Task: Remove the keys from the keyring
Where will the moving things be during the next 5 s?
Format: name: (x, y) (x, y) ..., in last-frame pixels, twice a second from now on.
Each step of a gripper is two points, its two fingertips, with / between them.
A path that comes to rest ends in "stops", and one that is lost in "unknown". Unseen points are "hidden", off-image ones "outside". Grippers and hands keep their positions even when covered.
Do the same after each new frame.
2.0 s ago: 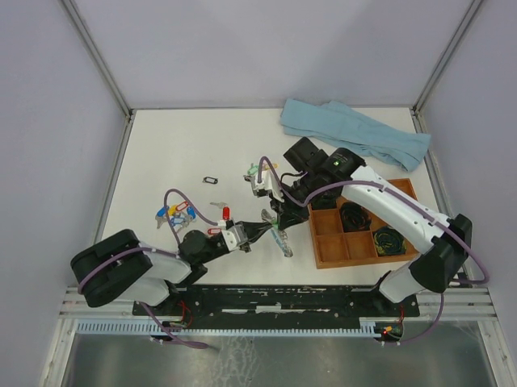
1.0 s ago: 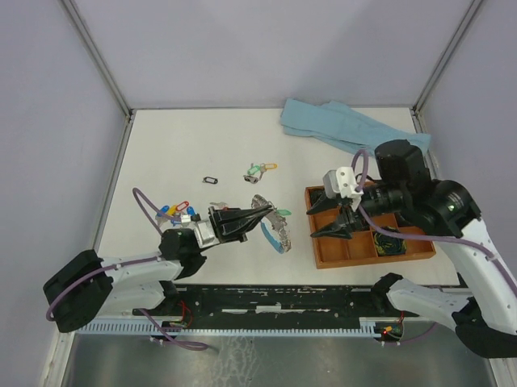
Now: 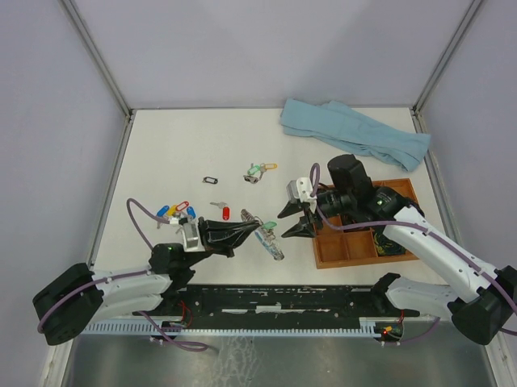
large metal keyring with blue handle and tagged keys: (263, 235) (265, 235) (268, 236) (275, 237) (274, 242) (269, 248) (269, 247) (270, 248) (273, 249) stops
robot's left gripper: (259, 222)/(259, 222) (259, 220)/(259, 220) (267, 223)/(267, 223) (272, 224)/(272, 224) (271, 229)/(271, 229) (271, 232)/(271, 232) (270, 233)/(270, 233) (271, 234)/(271, 234) (272, 236)/(272, 236) (271, 233)/(273, 236) (255, 233)/(259, 243)
robot's right gripper: (282, 235)/(278, 218) (284, 231)/(281, 212) (287, 232)/(283, 210) (279, 228)/(277, 215) (272, 230)/(270, 223) (269, 232)/(269, 230) (272, 238)/(270, 233) (273, 239)/(272, 236) (272, 238)/(272, 237) stops

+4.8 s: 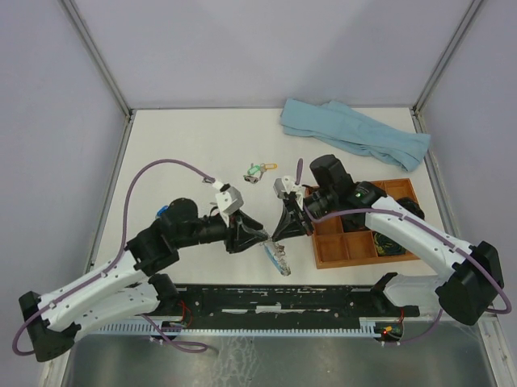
large metal keyring with blue handle and tagged keys: (275, 253) (275, 243) (273, 239) (272, 238) (274, 236) (273, 237) (269, 236) (272, 232) (256, 258) (251, 262) (251, 263)
robot's left gripper: (264, 227)/(268, 237) (253, 228)/(257, 238) (258, 227)/(261, 236) (267, 231)/(270, 238) (268, 227)/(269, 231) (272, 228)/(272, 228) (268, 223)/(268, 223) (272, 217)/(272, 217) (270, 217)/(270, 217) (256, 222)/(256, 222) (213, 201)/(220, 201)
robot's right gripper: (273, 238)/(273, 238) (274, 232)/(274, 232) (273, 225)/(273, 225) (273, 225)/(273, 225) (273, 226)/(273, 226) (274, 226)/(274, 226) (279, 227)/(273, 214) (287, 221)/(282, 205) (279, 221)/(276, 212) (282, 238)/(276, 225) (259, 276)/(252, 267)

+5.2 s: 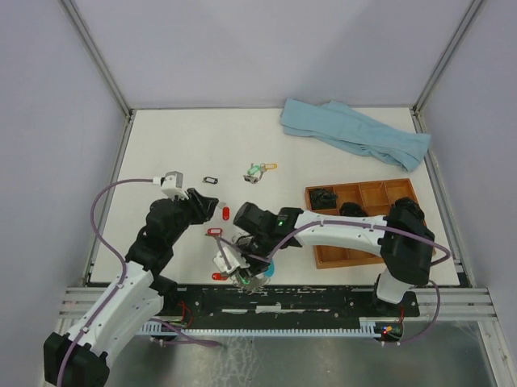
large metal keyring with blue handle and tagged keys: (251, 263) (251, 263) (251, 263) (252, 263) (247, 254) (245, 238) (265, 243) (263, 239) (261, 224) (263, 217) (265, 215)
robot's left gripper: (208, 200)/(216, 199) (195, 210)/(204, 207) (188, 211)/(198, 207) (180, 212)/(190, 207) (182, 211)/(192, 206) (214, 205)/(222, 207) (243, 221)/(248, 228) (251, 221)/(260, 233) (251, 214)/(263, 226) (253, 210)/(266, 222) (251, 209)/(258, 215)
robot's right gripper: (246, 280)/(240, 272) (235, 281)/(230, 274) (231, 278)/(227, 271) (228, 277)/(227, 275) (233, 251)/(233, 251) (254, 219)/(254, 219) (268, 226)/(268, 226) (269, 221)/(269, 221) (263, 214)/(263, 214) (260, 212)/(260, 212) (260, 208)/(260, 208)

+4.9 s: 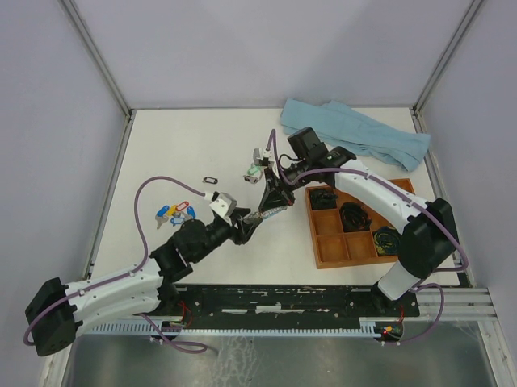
large metal keyring with blue handle and tagged keys: (264, 214) (266, 216) (264, 221) (263, 221) (272, 219) (275, 218) (265, 217) (269, 214) (263, 209) (261, 206) (263, 205)
robot's left gripper: (251, 210)/(261, 218) (252, 209)/(257, 213) (254, 211)/(254, 211) (257, 211)/(257, 211) (266, 208)/(266, 208) (272, 205)/(272, 205) (274, 197)/(274, 197) (274, 196)/(274, 196) (270, 194)/(270, 194) stops
robot's right gripper: (260, 209)/(260, 209) (259, 207)/(259, 207) (258, 205)/(258, 205) (265, 203)/(266, 194) (290, 217)/(286, 196) (289, 218)/(284, 196) (278, 214)/(275, 195) (275, 204)/(275, 196) (273, 202)/(273, 194) (268, 208)/(267, 199) (272, 199)/(271, 190)

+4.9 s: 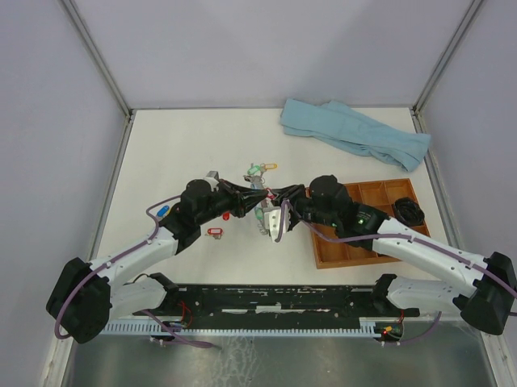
large metal keyring with blue handle and tagged keys: (261, 206) (265, 206) (263, 211) (260, 216) (266, 220) (271, 224) (276, 228) (278, 229) stops
robot's left gripper: (267, 192)/(267, 192) (268, 193)/(268, 193) (268, 193)/(268, 193) (266, 200)/(265, 193) (249, 200)/(252, 200) (253, 201)/(256, 204) (270, 215)/(273, 219) (265, 212)/(269, 217) (266, 215)/(270, 222) (269, 216)/(274, 224) (273, 217)/(277, 226)
robot's right gripper: (272, 200)/(271, 191) (270, 199)/(269, 193) (269, 196)/(269, 195) (272, 197)/(272, 197) (279, 195)/(279, 195) (281, 204)/(281, 204) (282, 208)/(282, 208) stops

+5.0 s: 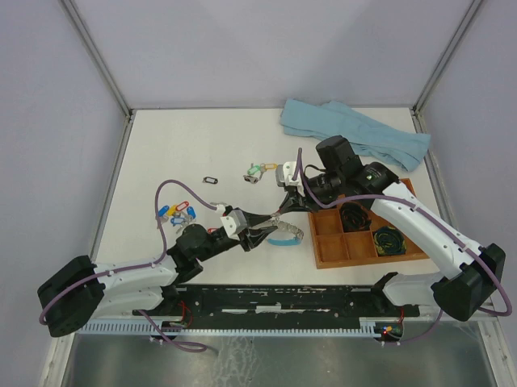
robot's left gripper: (272, 217)/(277, 226) (262, 212)/(266, 218) (268, 220)/(271, 225) (272, 216)/(276, 221) (274, 217)/(278, 223) (274, 215)/(279, 224) (275, 216)/(275, 216) (271, 216)/(271, 216) (273, 208)/(273, 208) (265, 213)/(265, 213) (265, 217)/(265, 217)
robot's right gripper: (280, 209)/(280, 209) (281, 209)/(281, 209) (281, 209)/(281, 209) (281, 209)/(281, 209) (280, 209)/(280, 209) (280, 208)/(280, 208) (280, 207)/(280, 207) (280, 203)/(280, 203) (281, 206)/(281, 206) (282, 211)/(280, 198) (277, 208)/(276, 198)

